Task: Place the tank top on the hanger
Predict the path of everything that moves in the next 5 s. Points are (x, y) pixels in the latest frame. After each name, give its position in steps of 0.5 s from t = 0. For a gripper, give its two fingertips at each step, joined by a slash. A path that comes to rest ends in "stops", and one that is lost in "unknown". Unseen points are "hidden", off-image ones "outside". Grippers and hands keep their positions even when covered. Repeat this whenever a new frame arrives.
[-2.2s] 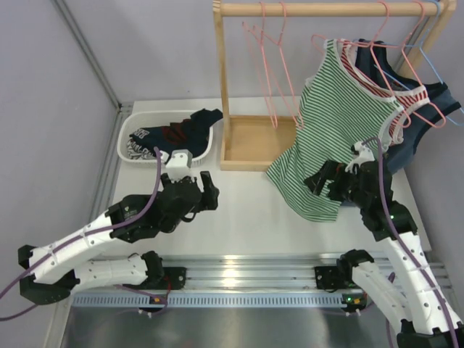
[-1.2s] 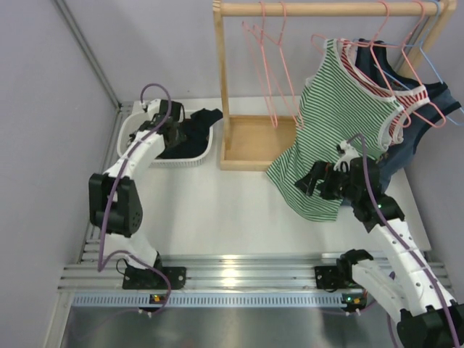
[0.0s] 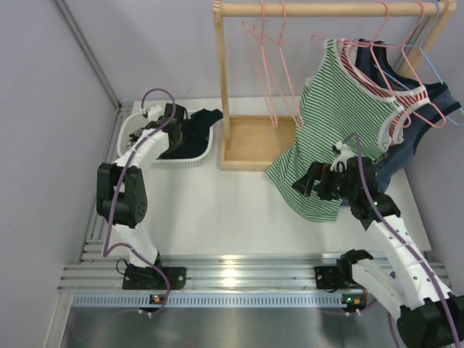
navy tank top with red trim: (178, 136) (178, 136) (183, 132) (190, 134) (199, 162) (208, 183) (215, 191) stops
robot's left gripper: (158, 153)/(171, 146) (167, 151)/(167, 151) (168, 118)/(168, 118) (179, 98)/(179, 98) (211, 164)/(211, 164) (250, 237)/(250, 237) (248, 227)/(263, 229) (197, 189)/(209, 183) (166, 181)/(175, 174) (174, 176)/(182, 171) (178, 170)/(187, 165)
robot's right gripper: (293, 185)/(313, 187) (292, 185)/(311, 188) (292, 185)/(311, 188) (292, 183)/(312, 185) (292, 182)/(311, 185) (283, 191)/(302, 193) (271, 191)/(290, 193) (246, 185)/(265, 187) (226, 170)/(244, 175) (229, 168)/(243, 173) (238, 174)/(239, 175)

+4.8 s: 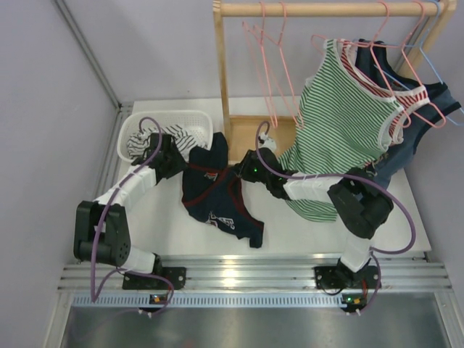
navy tank top with red trim: (216, 194) (217, 194) (217, 194) (217, 194) (216, 194) (214, 193) (216, 180) (222, 179) (227, 198) (226, 203) (226, 204)
robot's left gripper: (178, 171)/(186, 166) (178, 170)/(188, 164) (183, 168)/(188, 165) (179, 172)/(186, 169) (181, 172)/(181, 172) (169, 155)/(169, 155) (152, 136)/(152, 136) (146, 112)/(146, 112) (183, 180)/(183, 180) (217, 206)/(217, 206) (220, 195)/(224, 193)
robot's right gripper: (234, 169)/(238, 170) (240, 182)/(241, 183) (244, 183)/(244, 183) (244, 183)/(244, 183) (243, 184)/(244, 184) (238, 181)/(239, 181) (243, 154)/(244, 154) (258, 120)/(259, 120) (268, 188)/(268, 187) (281, 204)/(282, 204) (283, 204)/(286, 204)

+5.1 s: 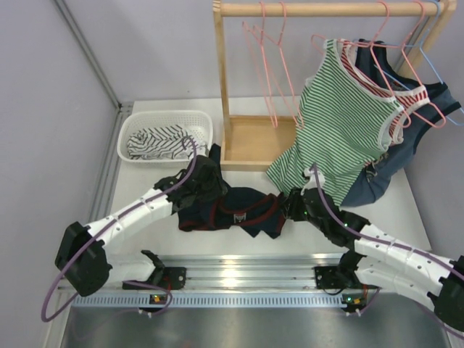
pink wire hanger: (279, 72) (279, 72) (279, 72) (279, 72) (279, 72) (279, 72) (279, 72) (282, 70) (290, 65) (300, 72) (316, 133)
robot's left gripper: (218, 192)/(226, 190) (219, 180)/(230, 177) (215, 170)/(226, 168) (212, 168)/(223, 166) (210, 170)/(222, 168) (209, 170)/(220, 169) (207, 172)/(218, 171) (207, 172)/(218, 171) (207, 172)/(218, 171) (207, 173)/(218, 172) (200, 180)/(212, 178)
robot's right gripper: (281, 205)/(288, 204) (278, 195)/(293, 194) (289, 142)/(306, 139) (283, 75)/(296, 74) (281, 77)/(291, 74) (278, 76)/(288, 74) (277, 77)/(286, 74) (280, 75)/(280, 75) (288, 68)/(288, 68) (298, 76)/(298, 76) (315, 135)/(315, 135)

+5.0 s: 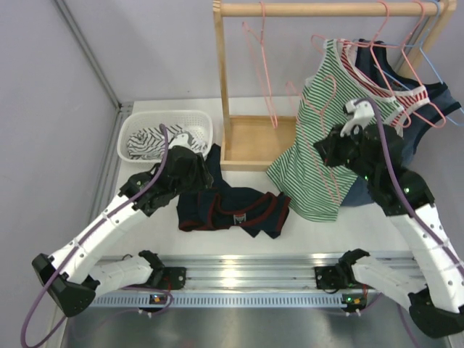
pink wire hanger: (318, 138) (296, 201) (284, 218) (283, 223) (283, 223) (279, 225) (269, 221) (251, 210) (237, 208) (231, 208) (228, 208)
robot's left gripper: (200, 182)/(212, 179) (197, 206)/(208, 205) (201, 209)/(212, 210) (203, 209)/(214, 211) (201, 210)/(210, 212) (206, 210)/(206, 210) (208, 207)/(208, 207) (209, 200)/(209, 200) (210, 199)/(210, 199) (206, 198)/(215, 199) (218, 184)/(232, 186)
robot's right gripper: (315, 142)/(315, 142) (294, 212)/(294, 212) (285, 232)/(285, 232) (288, 232)/(288, 232) (288, 233)/(288, 233) (284, 236)/(284, 236) (274, 232)/(274, 232) (256, 217)/(256, 217) (241, 217)/(241, 217) (234, 214)/(234, 214) (231, 216)/(231, 216)

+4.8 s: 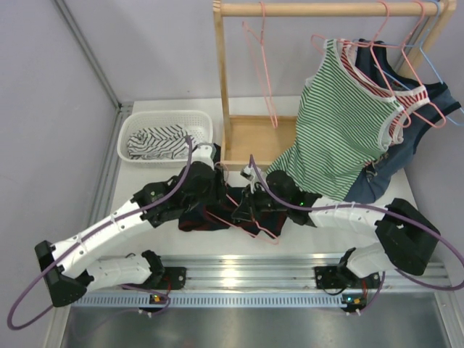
pink wire hanger: (228, 207) (228, 208) (228, 208) (229, 209) (229, 208) (229, 208) (229, 208) (229, 207) (228, 202) (227, 198) (228, 197)
robot's left gripper: (212, 188)/(227, 190) (222, 186)/(235, 188) (226, 186)/(233, 187) (228, 186)/(228, 186) (227, 185)/(228, 185) (227, 184)/(228, 184) (227, 184)/(228, 184) (226, 183)/(227, 183) (220, 179)/(220, 179) (214, 173)/(215, 173) (213, 173)/(214, 173)
robot's right gripper: (232, 215)/(232, 215) (231, 217)/(231, 217) (231, 217)/(231, 217) (229, 216)/(236, 210) (258, 202)/(268, 199) (272, 207)/(282, 206) (270, 202)/(279, 200) (275, 202)/(275, 202) (280, 204)/(280, 204) (283, 207)/(283, 207) (286, 206)/(286, 206)

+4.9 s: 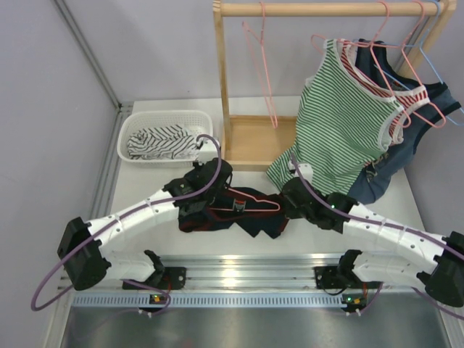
pink wire hanger: (227, 197) (231, 196) (237, 197) (244, 200) (244, 202) (245, 203) (246, 203) (246, 202) (248, 201) (251, 199) (254, 198)
robot's left gripper: (213, 173)/(214, 173) (215, 173)/(216, 173) (225, 170)/(226, 170) (231, 173)/(232, 173) (230, 176)/(231, 176) (232, 177)/(233, 177) (237, 176)/(238, 176) (240, 175)/(240, 175) (239, 172)/(240, 172) (243, 169)/(244, 170) (246, 167)/(247, 168)
robot's right gripper: (286, 206)/(286, 206) (278, 201)/(278, 201) (268, 197)/(268, 197) (266, 197)/(266, 197) (271, 204)/(277, 202) (272, 205)/(276, 204) (272, 202)/(272, 202) (262, 196)/(269, 194) (253, 192)/(261, 187) (248, 195)/(255, 189) (247, 192)/(252, 187)

